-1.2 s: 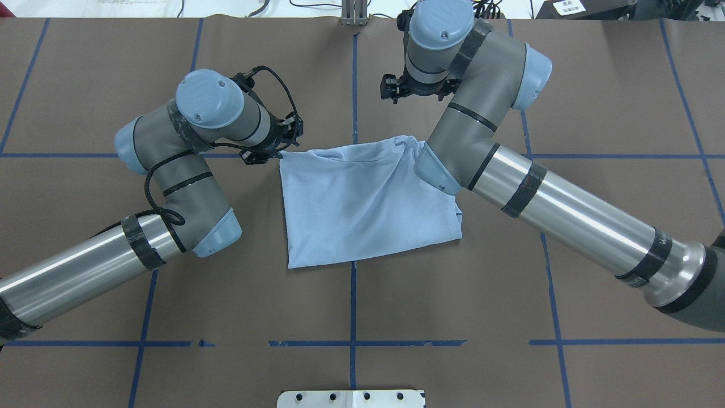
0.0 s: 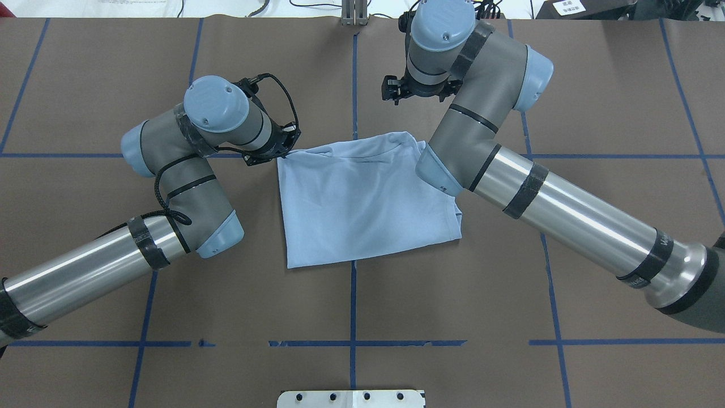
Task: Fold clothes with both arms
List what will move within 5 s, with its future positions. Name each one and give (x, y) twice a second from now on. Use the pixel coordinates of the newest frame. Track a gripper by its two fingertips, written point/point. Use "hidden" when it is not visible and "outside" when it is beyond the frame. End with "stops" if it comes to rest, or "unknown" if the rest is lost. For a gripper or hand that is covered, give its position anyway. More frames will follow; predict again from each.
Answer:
robot's left gripper: (286, 153)/(286, 153) (274, 147)/(275, 147) (263, 137)/(277, 132) (165, 112)/(207, 111) (9, 86)/(53, 103) outside outside outside outside outside outside
robot's right gripper: (397, 101)/(438, 98) (397, 101)/(438, 98) (402, 99)/(443, 96) (477, 66)/(519, 60) (629, 46)/(670, 32) outside outside outside stops

